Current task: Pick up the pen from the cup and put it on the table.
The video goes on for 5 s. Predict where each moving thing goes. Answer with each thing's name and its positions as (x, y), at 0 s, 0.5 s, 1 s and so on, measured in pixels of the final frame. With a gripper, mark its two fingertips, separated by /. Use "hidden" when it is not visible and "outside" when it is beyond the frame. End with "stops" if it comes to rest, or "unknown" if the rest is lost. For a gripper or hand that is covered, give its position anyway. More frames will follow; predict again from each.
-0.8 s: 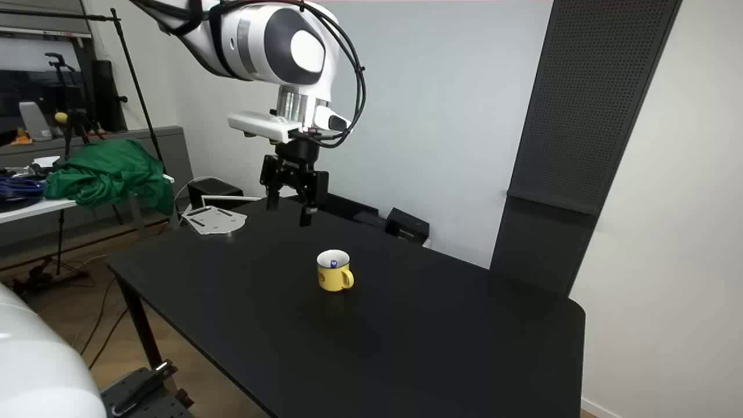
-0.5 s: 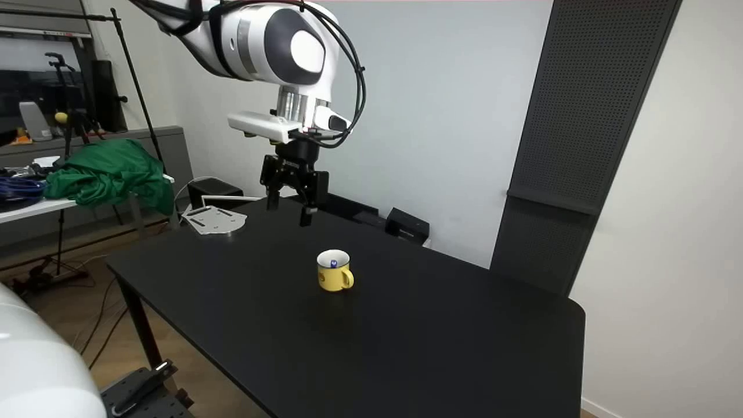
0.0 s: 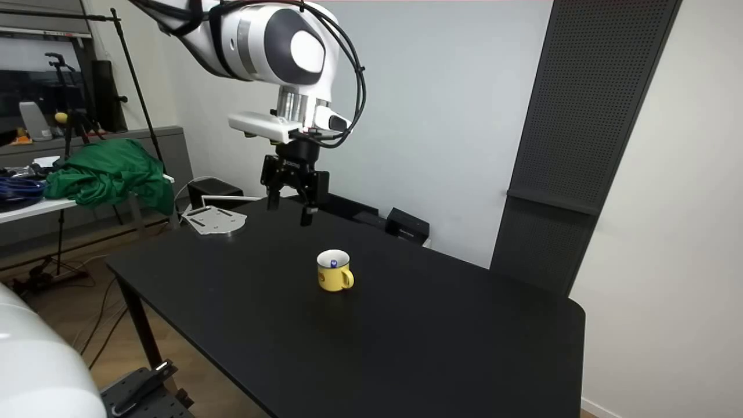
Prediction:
blue pen: (334, 273) (334, 273) (334, 273) (334, 273) (334, 273) (334, 273) (334, 273) (334, 272) (333, 272) (333, 255) (333, 233)
gripper: (305, 224)/(275, 210) (357, 214)/(323, 210) (359, 223)/(326, 224) (346, 230)/(312, 233) (346, 230)/(312, 234) (350, 245)/(317, 250) (350, 257)/(317, 262) (342, 264)/(322, 268) (336, 266)/(329, 268) (336, 261)/(329, 262) (335, 228)/(328, 230)

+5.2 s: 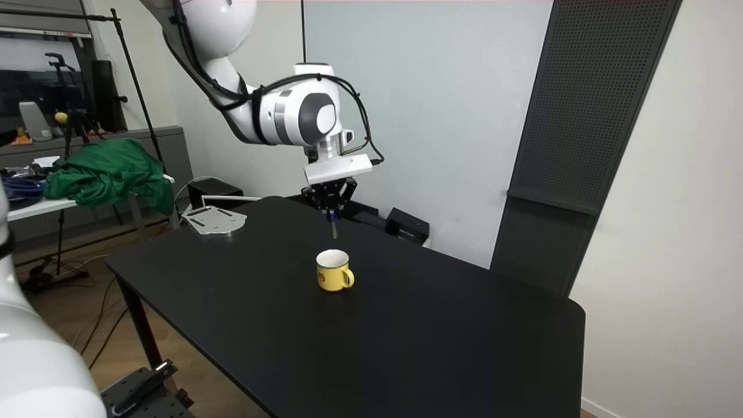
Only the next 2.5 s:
blue pen: (333, 224) (356, 216) (366, 236) (364, 257) (370, 261) (375, 261)
gripper: (337, 217)/(330, 219) (361, 210)/(353, 212) (369, 232)/(361, 233) (367, 255)/(359, 256) (376, 254)/(368, 255) (376, 258)/(369, 259)

